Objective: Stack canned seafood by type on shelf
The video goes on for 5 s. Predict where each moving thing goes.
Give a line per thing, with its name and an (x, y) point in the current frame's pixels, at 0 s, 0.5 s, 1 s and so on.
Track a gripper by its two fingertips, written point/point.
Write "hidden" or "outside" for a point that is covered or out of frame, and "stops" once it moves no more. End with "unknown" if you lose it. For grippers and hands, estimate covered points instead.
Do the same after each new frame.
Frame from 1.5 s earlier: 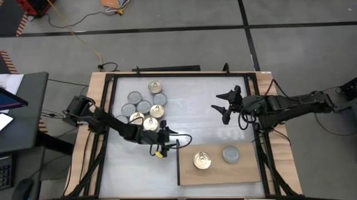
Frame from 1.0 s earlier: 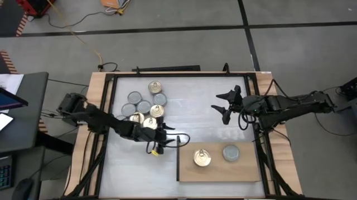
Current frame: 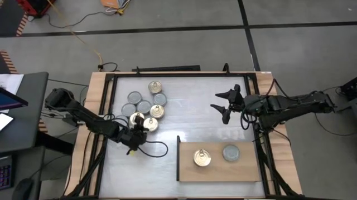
gold pull-tab can: (151, 124) (150, 128) (150, 131) (149, 132) (150, 135) (151, 141) (152, 140) (152, 139) (153, 138) (152, 132) (152, 126)
robot's left gripper: (149, 130)/(148, 133) (147, 134)/(147, 134) (148, 140)/(148, 140) (146, 140)/(146, 140) (145, 145)/(145, 145) (145, 145)/(145, 145) (141, 143)/(143, 148) (146, 143)/(151, 152) (149, 139)/(157, 146) (152, 132)/(157, 137) (151, 124)/(155, 129)
robot's right gripper: (211, 104)/(215, 95) (211, 104)/(215, 95) (211, 104)/(215, 95) (211, 105)/(215, 95) (211, 105)/(215, 95) (211, 105)/(215, 95) (209, 104)/(213, 94) (202, 99)/(207, 89) (202, 101)/(207, 90) (202, 101)/(207, 91) (201, 106)/(205, 95)

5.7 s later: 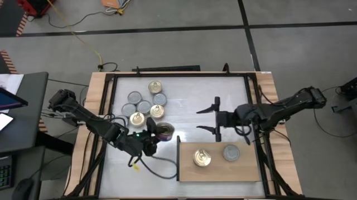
gold pull-tab can: (164, 132) (184, 150) (197, 153) (198, 154) (202, 153) (209, 142) (207, 142) (204, 146) (202, 151) (202, 153) (202, 154)
robot's left gripper: (168, 130)/(167, 135) (187, 149)/(185, 152) (201, 152)/(196, 156) (203, 153)/(198, 157) (206, 154)/(201, 158) (210, 142)/(206, 143) (209, 144)/(204, 144) (203, 149)/(199, 148) (201, 153)/(197, 151) (202, 153)/(198, 149) (203, 151)/(199, 146)
robot's right gripper: (197, 125)/(197, 112) (208, 123)/(210, 111) (213, 121)/(215, 108) (212, 121)/(215, 108) (212, 121)/(215, 108) (211, 121)/(214, 109) (214, 120)/(218, 108) (215, 117)/(219, 105) (215, 112)/(221, 101) stops

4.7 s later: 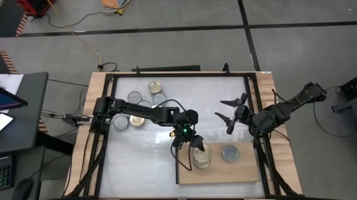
robot's left gripper: (203, 150)/(199, 147) (205, 149)/(201, 145) (205, 147)/(200, 143) (213, 118)/(208, 121) (192, 96)/(188, 102) (154, 104)/(154, 112) (144, 120)/(146, 127) (144, 122)/(146, 130) (141, 123)/(143, 130) (123, 125)/(127, 131) (121, 128)/(124, 132)
robot's right gripper: (215, 112)/(221, 101) (216, 112)/(221, 101) (216, 112)/(221, 101) (216, 113)/(221, 102) (215, 110)/(221, 99) (214, 105)/(220, 95) (205, 104)/(211, 93) (196, 102)/(200, 91) (194, 106)/(198, 95) stops

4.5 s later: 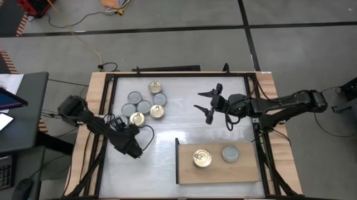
robot's left gripper: (123, 125)/(127, 131) (121, 128)/(124, 132) (123, 133)/(123, 135) (127, 133)/(127, 133) (119, 124)/(122, 129) (121, 126)/(121, 127) (125, 135)/(125, 135) (130, 133)/(131, 135) (123, 118)/(127, 128) (118, 125)/(120, 132) (138, 127)/(139, 131)

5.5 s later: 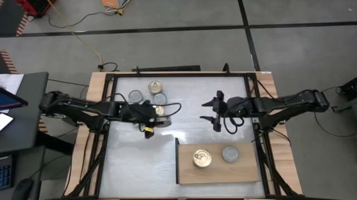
silver can: (162, 122) (172, 118) (182, 114) (191, 116) (198, 122) (206, 128) (218, 138) (225, 146) (231, 155) stops
robot's left gripper: (163, 117)/(164, 122) (182, 109)/(182, 114) (186, 110)/(186, 115) (186, 110)/(186, 115) (186, 113)/(186, 121) (169, 110)/(170, 121) (163, 117)/(165, 128) stops
robot's right gripper: (200, 117)/(202, 106) (202, 120)/(203, 109) (195, 119)/(196, 106) (189, 118)/(189, 107) (189, 117)/(189, 110) (207, 128)/(206, 122) (225, 143)/(226, 139) (231, 159)/(231, 155) (231, 156)/(230, 152) (232, 153)/(232, 149) (230, 150)/(231, 146)

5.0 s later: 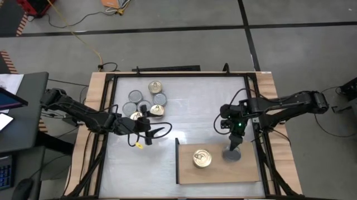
gold pull-tab can: (137, 119) (137, 119) (137, 119) (137, 119) (137, 119) (138, 118) (140, 122) (142, 129) (142, 129) hidden hidden
robot's left gripper: (163, 116)/(165, 127) (163, 118)/(164, 128) (155, 118)/(156, 128) (140, 120)/(142, 128) (138, 121)/(139, 128) (137, 121)/(137, 125) (137, 131)/(137, 131) (138, 137)/(138, 137) (140, 141)/(141, 144) (147, 130)/(148, 139) (146, 121)/(144, 130)
robot's right gripper: (230, 150)/(231, 146) (230, 147)/(232, 142) (219, 125)/(221, 118) (197, 98)/(199, 90) (185, 105)/(186, 96) stops

